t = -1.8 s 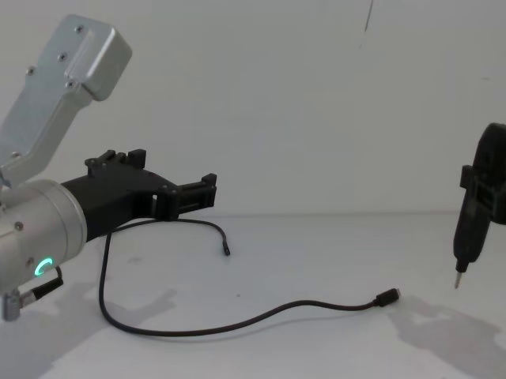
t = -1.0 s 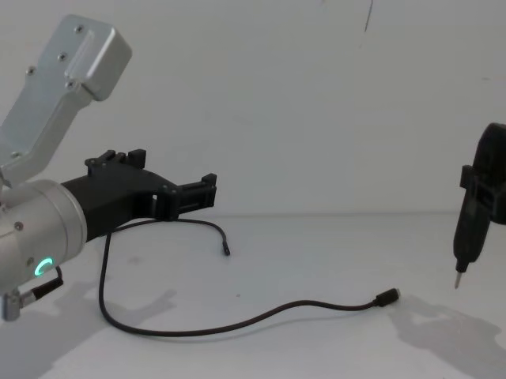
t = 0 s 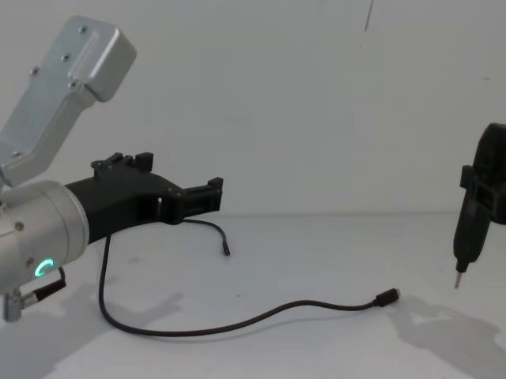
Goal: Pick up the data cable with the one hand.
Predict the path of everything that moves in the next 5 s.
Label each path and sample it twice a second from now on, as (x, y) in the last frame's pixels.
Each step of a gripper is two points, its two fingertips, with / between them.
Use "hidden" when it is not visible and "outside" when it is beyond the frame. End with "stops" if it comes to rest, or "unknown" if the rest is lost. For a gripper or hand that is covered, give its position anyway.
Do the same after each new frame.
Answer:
robot's left gripper: (155, 154)/(220, 181) (183, 165)/(242, 196) (211, 173)/(259, 207) (230, 191)/(272, 220) (241, 222)/(277, 254) (260, 246)/(295, 283) (274, 267)/(310, 306) (274, 274)/(313, 310) (273, 275)/(312, 312) (275, 280)/(312, 318) (284, 289)/(304, 311)

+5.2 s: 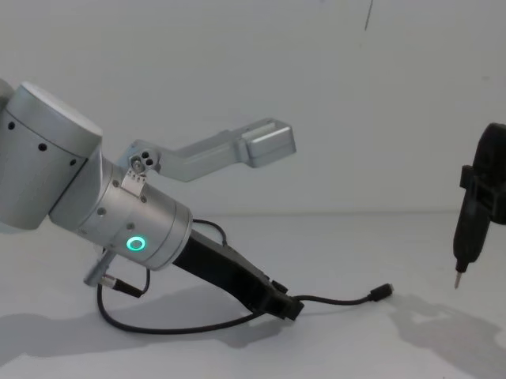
black data cable: (212, 293) (208, 288) (218, 277) (211, 266) (203, 262) (200, 261) stops
black voltage tester pen: (480, 198) (481, 191) (485, 155) (488, 117) (490, 130) (480, 148) (464, 150) (456, 151) (453, 152) stops
robot's left gripper: (287, 292)/(300, 306) (292, 295)/(295, 298) (302, 275)/(304, 278) (274, 259)/(275, 262) (262, 253)/(263, 257) (258, 252)/(259, 255) stops
robot's right gripper: (468, 174)/(487, 171) (469, 172)/(489, 169) (480, 120)/(499, 120) (502, 65)/outside outside (494, 112)/outside (472, 112)/(486, 121) (463, 115)/(476, 123) (459, 117)/(473, 125) (455, 119)/(469, 127) (458, 121)/(472, 130)

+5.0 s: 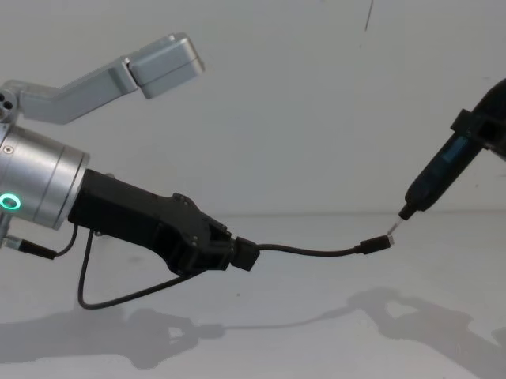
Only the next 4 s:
black voltage tester pen: (453, 156) (456, 155) (459, 156) (458, 160) (458, 167) stops
robot's right gripper: (458, 121)/(472, 130) (464, 119)/(477, 128) (467, 121)/(481, 130) (466, 125)/(480, 134) (465, 134)/(478, 143) (467, 131)/(481, 140) (467, 129)/(481, 137) (466, 131)/(479, 140) (468, 133)/(481, 142)

